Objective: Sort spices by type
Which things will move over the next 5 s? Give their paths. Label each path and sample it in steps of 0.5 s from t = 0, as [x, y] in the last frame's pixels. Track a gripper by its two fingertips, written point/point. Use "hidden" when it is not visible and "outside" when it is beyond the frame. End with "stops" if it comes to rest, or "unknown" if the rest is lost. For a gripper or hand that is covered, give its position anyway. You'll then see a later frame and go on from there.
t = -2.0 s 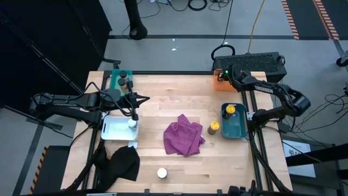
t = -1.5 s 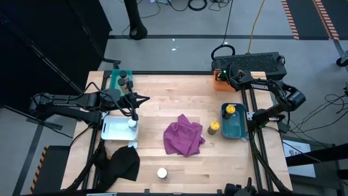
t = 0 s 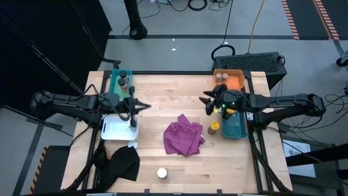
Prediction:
white-capped spice bottle: [162, 173] [162, 173] [162, 173] [162, 173] [162, 173] [162, 173] [162, 173] [162, 173] [150, 166] [134, 156] [119, 147]
robot's left gripper: [151, 105]/[151, 106] [155, 131]/[155, 131] [154, 156]/[154, 156] [156, 159]/[156, 165] [161, 160]/[161, 174] [161, 166]/[161, 180] [163, 167]/[163, 181] [164, 168]/[164, 181] [165, 168]/[165, 177] [156, 151]/[159, 159] [122, 130]/[128, 135]
robot's right gripper: [200, 97]/[204, 92] [201, 101]/[205, 96] [203, 107]/[206, 102] [202, 118]/[204, 112] [203, 119]/[205, 113] [203, 119]/[205, 113] [203, 119]/[205, 113] [201, 122]/[203, 115] stops

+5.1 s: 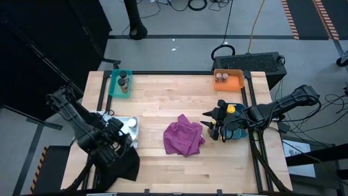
white-capped spice bottle: [116, 145] [117, 138] [119, 130] [120, 124] [121, 124] [122, 124] hidden hidden hidden hidden hidden
robot's left gripper: [121, 129]/[128, 134] [119, 125]/[126, 129] [121, 121]/[128, 125] [117, 116]/[124, 118] [115, 115]/[125, 118] [115, 117]/[124, 122] [120, 121]/[121, 121] [119, 119]/[119, 119] [122, 121]/[122, 121] [121, 122]/[121, 122] [118, 129]/[119, 129]

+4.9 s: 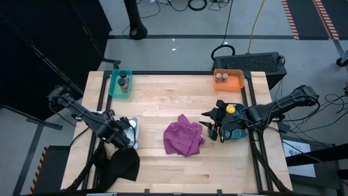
robot's left gripper: [119, 127]/[119, 127] [120, 129]/[120, 130] [122, 126]/[122, 126] [127, 131]/[127, 131] [132, 128]/[133, 129] [132, 126]/[133, 126] [134, 125]/[134, 126] [151, 131]/[151, 132] [161, 119]/[161, 119] [164, 111]/[164, 112] [163, 105]/[163, 105]
robot's right gripper: [200, 121]/[202, 115] [200, 121]/[202, 115] [200, 121]/[202, 115] [200, 121]/[202, 115] [200, 121]/[202, 115] [200, 121]/[202, 115] [198, 123]/[200, 117] [196, 113]/[199, 108] [198, 94]/[203, 90] [207, 105]/[210, 100] [215, 121]/[220, 117]

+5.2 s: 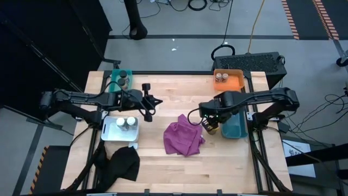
yellow-capped spice bottle: [213, 128] [213, 128] [213, 128] [213, 128] [212, 129] [212, 129] [211, 130] [218, 126] [229, 120] [236, 122] [233, 124]
robot's right gripper: [214, 125]/[220, 121] [211, 125]/[220, 119] [211, 125]/[221, 121] [210, 127]/[220, 123] [208, 128]/[218, 124] [208, 129]/[217, 125] [209, 131]/[215, 127] [215, 127]/[222, 123] [225, 120]/[231, 116] [238, 123]/[244, 119] [233, 125]/[239, 122]

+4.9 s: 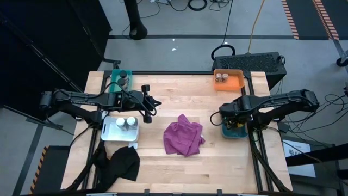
robot's left gripper: [161, 103]/[161, 103] [161, 103]/[161, 103] [160, 104]/[160, 104] [146, 116]/[146, 116] [129, 107]/[129, 108] [125, 102]/[125, 103] [134, 106]/[134, 106] stops
robot's right gripper: [235, 125]/[242, 122] [228, 126]/[235, 122] [227, 126]/[235, 121] [210, 104]/[217, 97] [206, 114]/[209, 104] [222, 110]/[223, 101] [224, 115]/[225, 107] stops

